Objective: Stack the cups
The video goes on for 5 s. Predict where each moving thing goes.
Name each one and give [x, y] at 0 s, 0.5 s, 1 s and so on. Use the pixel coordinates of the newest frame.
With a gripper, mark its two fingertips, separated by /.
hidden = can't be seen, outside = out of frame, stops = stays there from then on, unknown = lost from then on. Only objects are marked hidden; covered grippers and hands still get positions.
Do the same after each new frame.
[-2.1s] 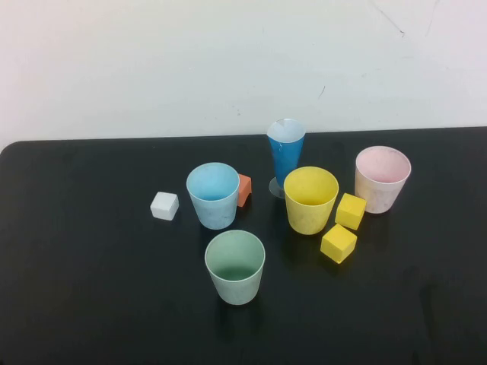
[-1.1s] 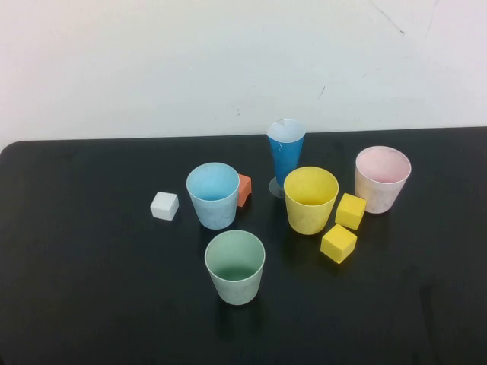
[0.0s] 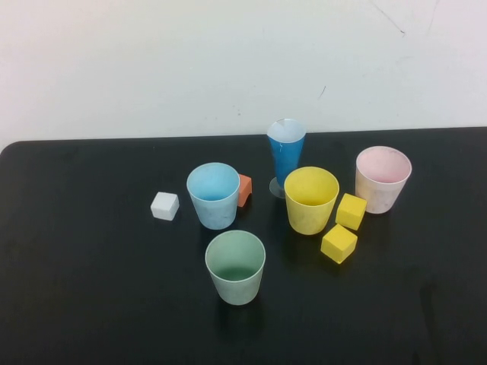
green cup: [235, 267] [235, 267] [235, 267] [235, 267] [233, 239] [226, 176] [204, 164] [209, 178] [212, 187] stops
pink cup: [382, 179] [382, 179] [382, 179] [382, 179] [382, 179] [382, 179] [382, 179] [382, 179] [382, 179] [383, 179] [374, 163]
robot's left gripper: outside [18, 230]/[18, 230] [137, 207]/[164, 210] [195, 246]/[222, 262] [216, 253]/[217, 253] [199, 128]/[200, 128] [193, 155]/[193, 156] [176, 86]/[185, 90] outside [21, 28]/[22, 28] [0, 64]/[1, 64]
robot's right gripper: outside outside outside outside outside outside outside outside [432, 143]/[459, 121] [389, 162]/[408, 144] [389, 152]/[390, 151]

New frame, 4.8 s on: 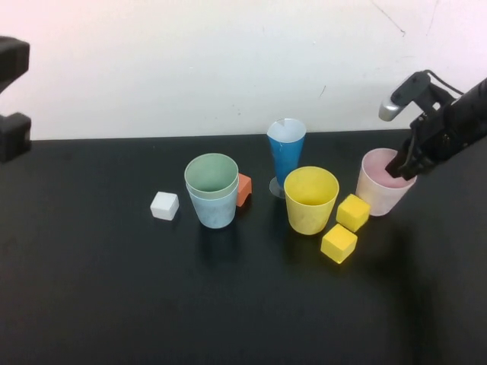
pink cup: [385, 182] [357, 134] [326, 178] [290, 162] [254, 147] [228, 144] [215, 161] [208, 170] stops
yellow cup: [310, 200] [310, 200] [315, 202] [281, 180] [246, 159] [222, 153] [214, 170] [209, 180] stops
robot's left gripper: [23, 54]/[24, 54] outside outside outside [2, 224]/[2, 224] [14, 248]/[15, 248] [14, 246]/[14, 246] outside outside outside outside
robot's right gripper: [389, 173]/[393, 168] [361, 117]/[362, 116] [326, 161]/[327, 158] [321, 196]/[324, 190] [293, 123]/[294, 120] [231, 140]/[232, 137] [223, 152]/[227, 143] [250, 41]/[251, 36] outside outside outside

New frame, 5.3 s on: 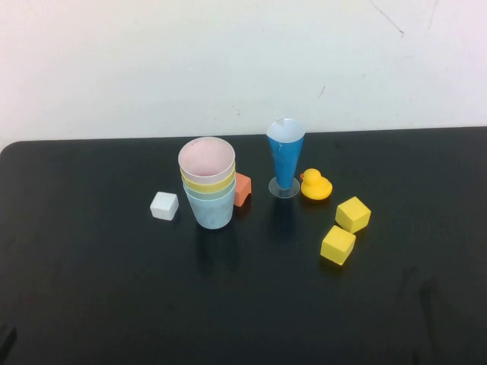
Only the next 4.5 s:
robot's left gripper: [4, 333]/[5, 333] outside outside outside stops

